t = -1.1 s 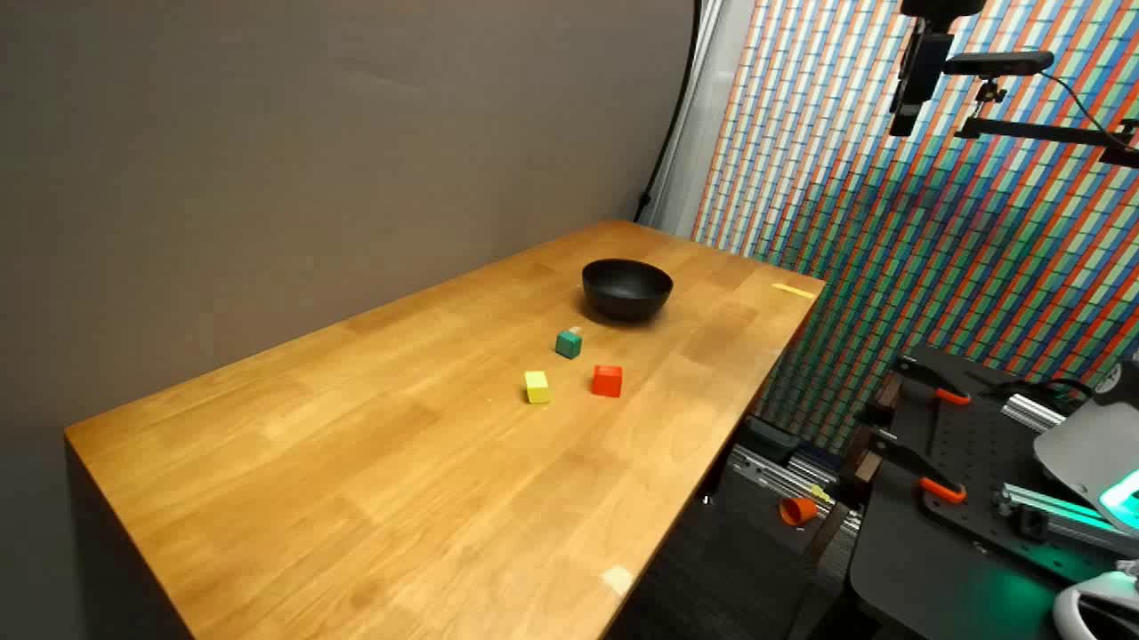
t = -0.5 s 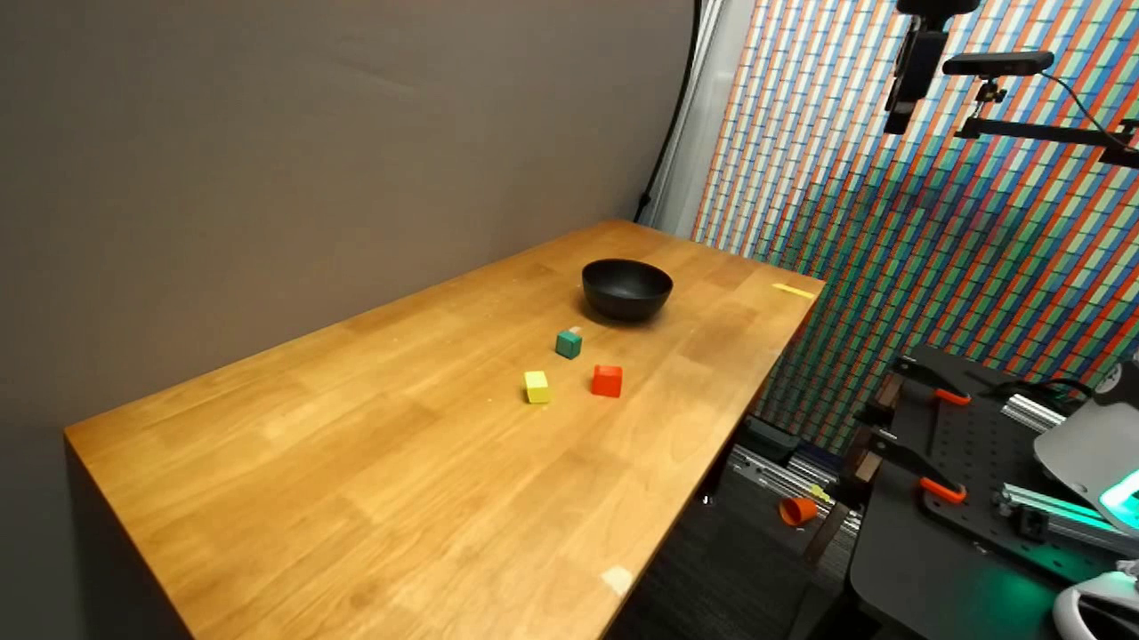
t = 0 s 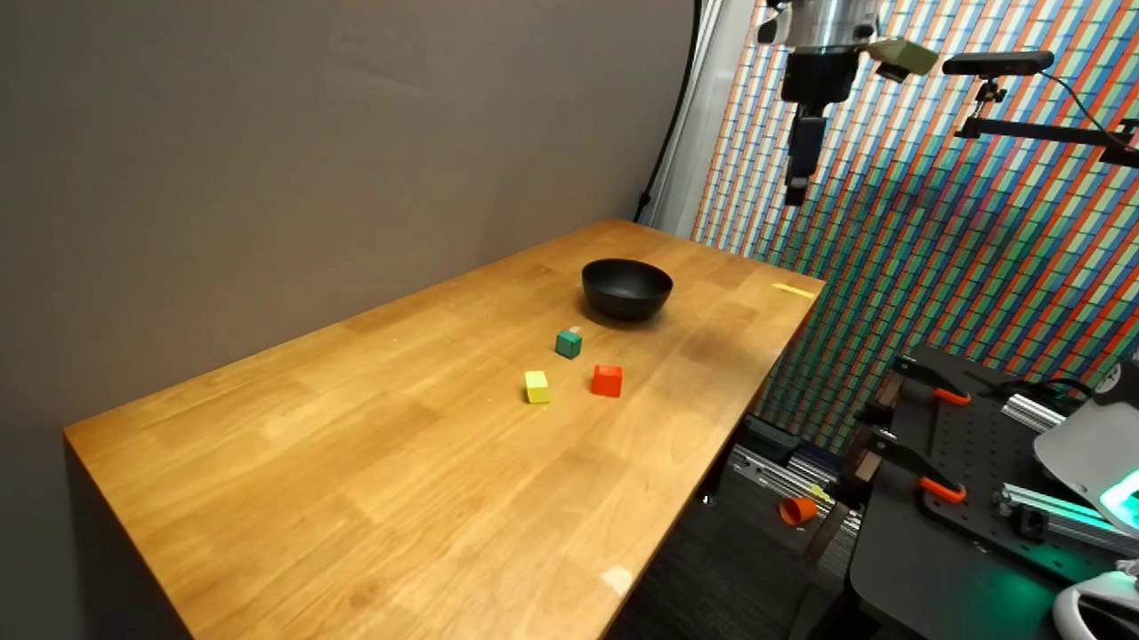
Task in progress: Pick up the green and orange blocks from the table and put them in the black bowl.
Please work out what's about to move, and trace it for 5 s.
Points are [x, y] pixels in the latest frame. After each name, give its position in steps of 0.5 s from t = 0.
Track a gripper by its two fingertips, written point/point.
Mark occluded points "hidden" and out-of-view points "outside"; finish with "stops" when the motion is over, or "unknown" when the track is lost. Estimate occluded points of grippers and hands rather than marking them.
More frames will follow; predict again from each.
orange block: [607, 380] [607, 380] [607, 380] [607, 380] [607, 380] [606, 380] [603, 374] [604, 346] [617, 279] [630, 293] [624, 294]
gripper: [792, 184]/[794, 203] [697, 284]/[705, 300] [617, 357]/[627, 381] [596, 368]/[604, 398] [599, 357]/[604, 392] [609, 347]/[614, 381] [616, 367]/[618, 383] [612, 344]/[614, 360] [637, 246]/[635, 263] [661, 237]/[655, 266] [602, 261]/[593, 290]

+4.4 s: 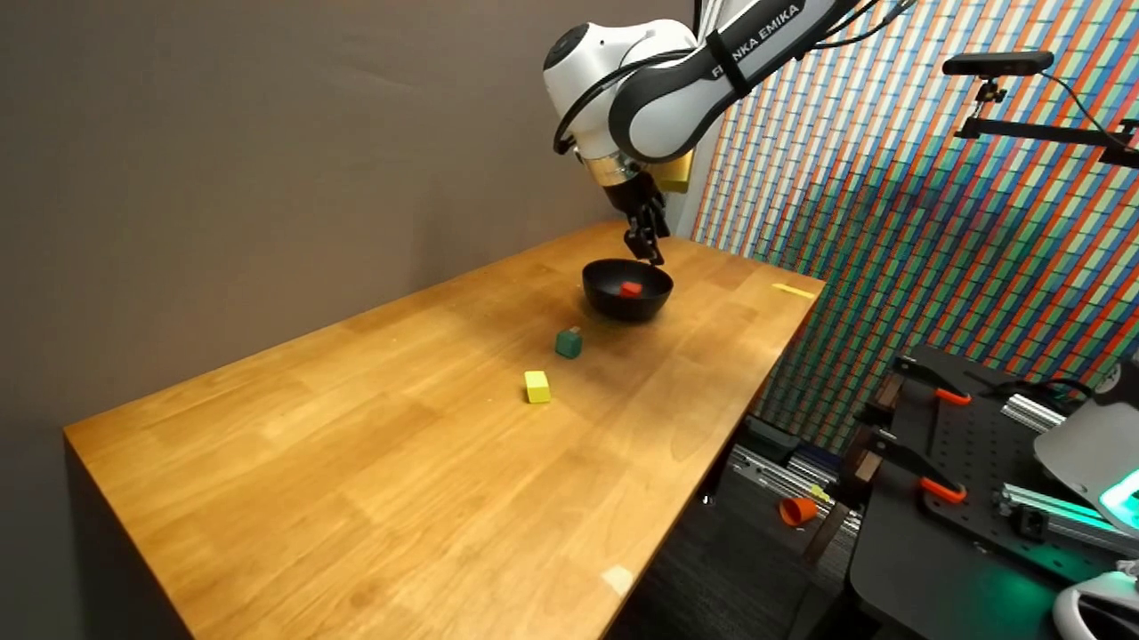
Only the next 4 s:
green block: [568, 345] [568, 345] [568, 345] [568, 345] [571, 342] [573, 339] [586, 312] [609, 271] hidden
gripper: [663, 236]/[658, 261] [614, 254]/[606, 284] [581, 295]/[574, 320] [567, 338]/[561, 359] [561, 346]/[558, 357] [562, 349]/[560, 355] [575, 315]/[573, 323] [602, 263]/[600, 271] [621, 251]/[613, 269]

